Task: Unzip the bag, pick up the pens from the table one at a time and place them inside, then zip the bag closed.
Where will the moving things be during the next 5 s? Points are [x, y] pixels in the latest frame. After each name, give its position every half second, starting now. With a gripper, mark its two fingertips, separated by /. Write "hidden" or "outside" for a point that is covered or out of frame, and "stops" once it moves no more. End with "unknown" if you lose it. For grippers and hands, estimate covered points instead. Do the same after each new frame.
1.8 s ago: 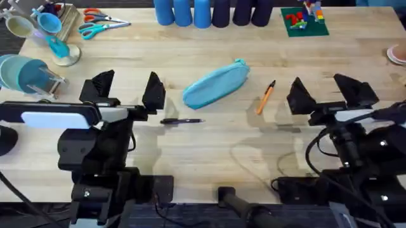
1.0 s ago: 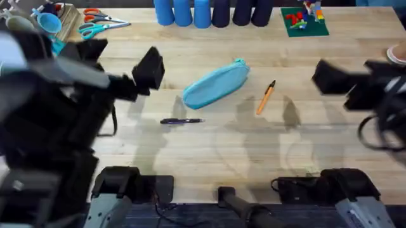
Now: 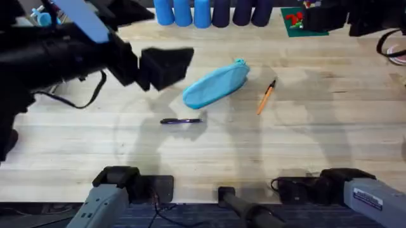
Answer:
robot's left gripper: [154, 17]/[189, 46] [156, 28]/[189, 57] [158, 55]/[185, 73] [170, 72]/[190, 93] [177, 78]/[193, 95] [182, 79]/[197, 94] [185, 75]/[200, 92] [194, 80]/[204, 95] [198, 87]/[198, 87] stops
robot's right gripper: [307, 16]/[347, 7] [308, 14]/[348, 2] [308, 14]/[348, 2] [308, 14]/[349, 2] [308, 14]/[349, 2] [308, 14]/[349, 2] [308, 14]/[349, 2] [308, 14]/[349, 2] [307, 20]/[346, 8] [304, 11]/outside [295, 12]/outside

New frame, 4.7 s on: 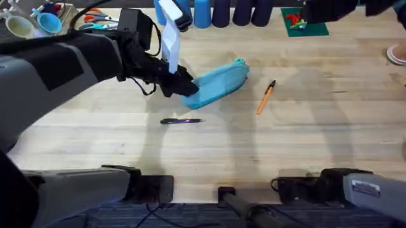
robot's right gripper: [302, 10]/outside [300, 4]/outside outside [288, 17]/outside [279, 49]/[277, 22] [282, 60]/[276, 32] [284, 63]/[277, 36] [279, 64]/[272, 37] [271, 66]/[262, 40] [255, 62]/[253, 44] [244, 53]/[253, 51]

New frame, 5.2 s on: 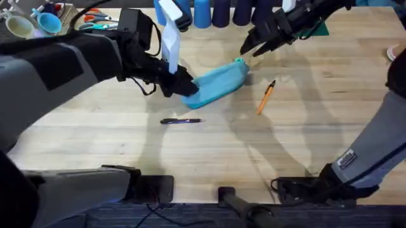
robot's right gripper: [242, 50]/[254, 53] [240, 44]/[254, 51] [232, 45]/[246, 50] [227, 59]/[243, 61] [233, 62]/[238, 62] [237, 63]/[237, 63] [240, 58]/[240, 58] [241, 52]/[241, 52] [242, 52]/[242, 52] [244, 35]/[244, 35] [244, 36]/[244, 36]

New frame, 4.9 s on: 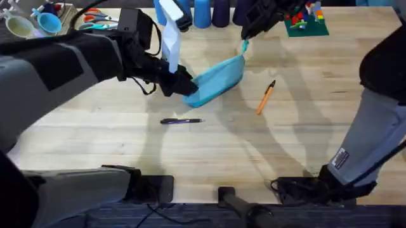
robot's right gripper: [244, 35]/[244, 35] [243, 37]/[243, 37] [231, 41]/[231, 41] [212, 52]/[212, 52] [198, 62]/[198, 62] [194, 64]/[194, 64] [202, 56]/[221, 48] [220, 39]/[245, 22] [222, 39]/[248, 21] [231, 31]/[259, 11] [250, 43]/[279, 22]

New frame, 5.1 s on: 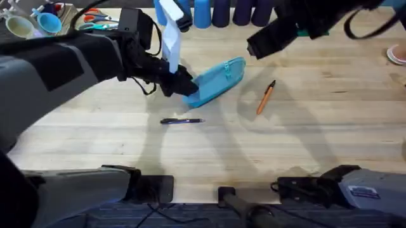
robot's right gripper: [251, 47]/[280, 26] [234, 75]/[261, 60] [226, 82]/[252, 71] [216, 77]/[242, 72] [214, 72]/[237, 69] [221, 73]/[230, 71] [225, 72]/[225, 72] [226, 67]/[226, 67] [226, 57]/[226, 57] [224, 57]/[224, 57] [219, 61]/[219, 61]

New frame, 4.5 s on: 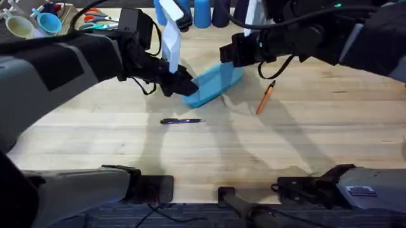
robot's left gripper: [197, 86]/[197, 86] [197, 86]/[197, 86] [197, 86]/[197, 86] [197, 86]/[197, 87] [195, 86]/[195, 86] [195, 87]/[195, 87] [196, 86]/[196, 86] [194, 84]/[198, 88] [190, 77]/[203, 96] [186, 79]/[203, 94] [170, 62]/[197, 84]
robot's right gripper: [224, 57]/[224, 57] [219, 61]/[219, 61] [205, 74]/[205, 74] [193, 83]/[193, 83] [188, 82]/[188, 82] [185, 84]/[210, 70] [195, 76]/[223, 61] [202, 72]/[231, 58] [207, 68]/[236, 54] [211, 72]/[240, 57] [222, 63]/[252, 50]

